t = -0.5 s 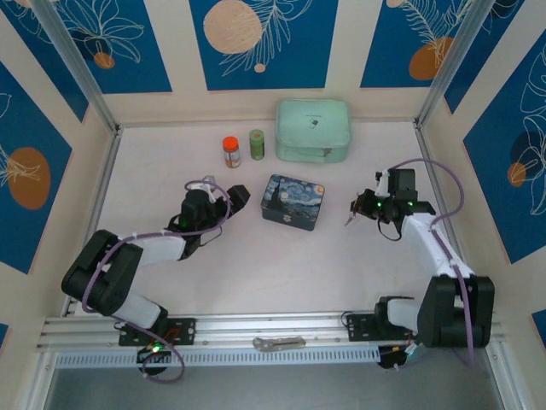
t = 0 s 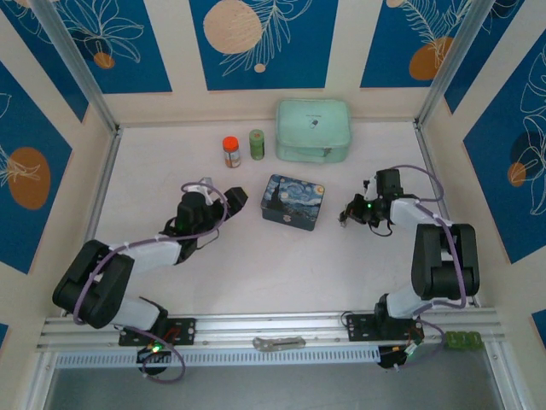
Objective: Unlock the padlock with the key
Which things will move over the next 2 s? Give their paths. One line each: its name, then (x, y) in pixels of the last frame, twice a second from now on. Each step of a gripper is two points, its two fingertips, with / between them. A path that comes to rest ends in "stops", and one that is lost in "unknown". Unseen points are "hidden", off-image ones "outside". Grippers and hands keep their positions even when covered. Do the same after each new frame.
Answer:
robot's left gripper: (229, 205)/(245, 193) (221, 203)/(239, 192) (170, 195)/(195, 184) (147, 202)/(178, 196) (153, 200)/(183, 198)
robot's right gripper: (348, 214)/(349, 214) (343, 211)/(350, 215) (354, 190)/(368, 194) (348, 195)/(364, 195) (347, 193)/(375, 193)

